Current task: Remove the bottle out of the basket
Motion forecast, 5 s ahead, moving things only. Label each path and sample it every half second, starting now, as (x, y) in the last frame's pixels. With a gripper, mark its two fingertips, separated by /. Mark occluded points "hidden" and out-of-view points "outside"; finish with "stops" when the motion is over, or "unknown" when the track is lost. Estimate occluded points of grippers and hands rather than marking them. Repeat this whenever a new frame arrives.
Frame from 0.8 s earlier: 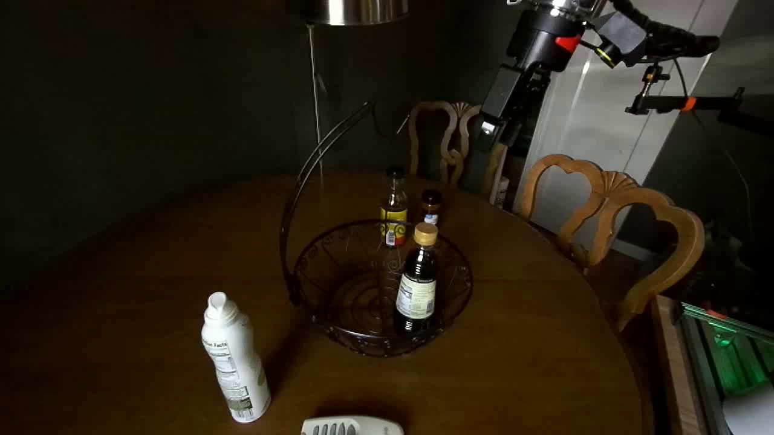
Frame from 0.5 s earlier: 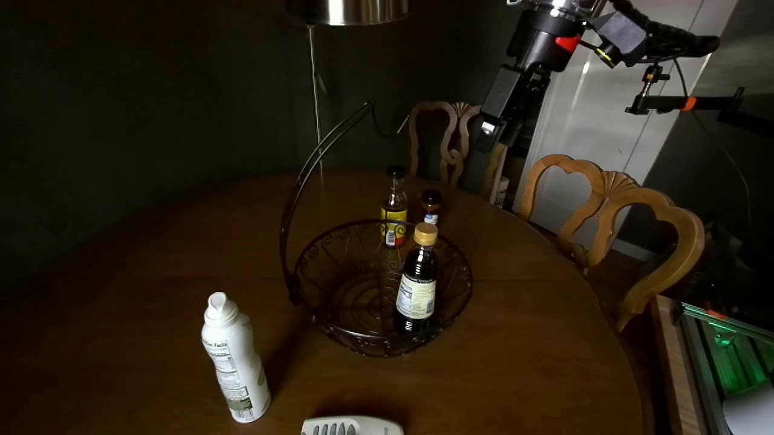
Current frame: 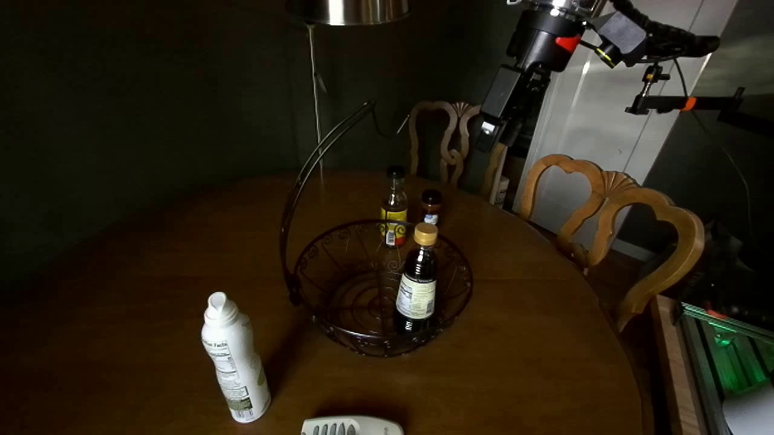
dark sauce bottle with tan cap: (417, 284) (417, 284) (417, 284) (417, 284) (417, 284) (417, 284) (423, 280) (448, 267) (481, 235) (514, 203) (537, 182)
gripper: (504, 145)/(483, 152) (493, 142)/(473, 163) (469, 159)/(455, 192) (439, 182)/(433, 217) (429, 203)/(427, 237) (424, 225)/(423, 244) (427, 233)/(426, 246) (461, 207)/(460, 219) (491, 159)/(488, 169) (560, 116)/(557, 118) (564, 121)/(561, 123)

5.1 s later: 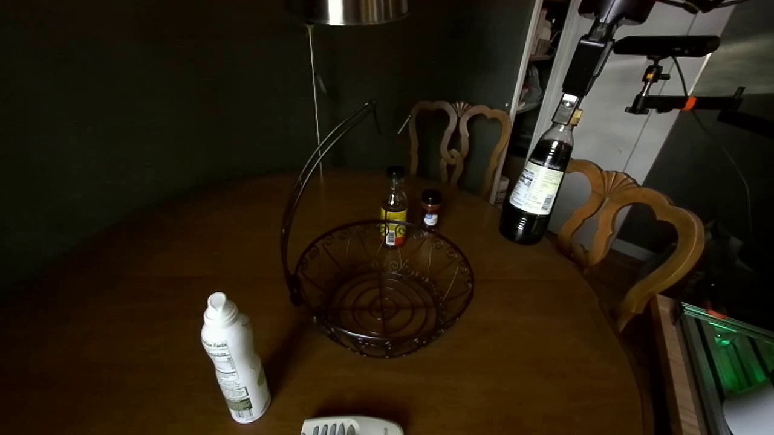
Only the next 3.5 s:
dark sauce bottle with tan cap: (537, 182) (515, 172) (490, 168) (476, 180) (463, 191) (456, 196) stops
gripper: (563, 122)/(560, 125) (541, 121)/(532, 122) (516, 126)/(504, 127) (490, 146)/(478, 146) (478, 160)/(466, 160) (474, 162)/(462, 162) (480, 145)/(453, 146) (510, 137)/(482, 149)

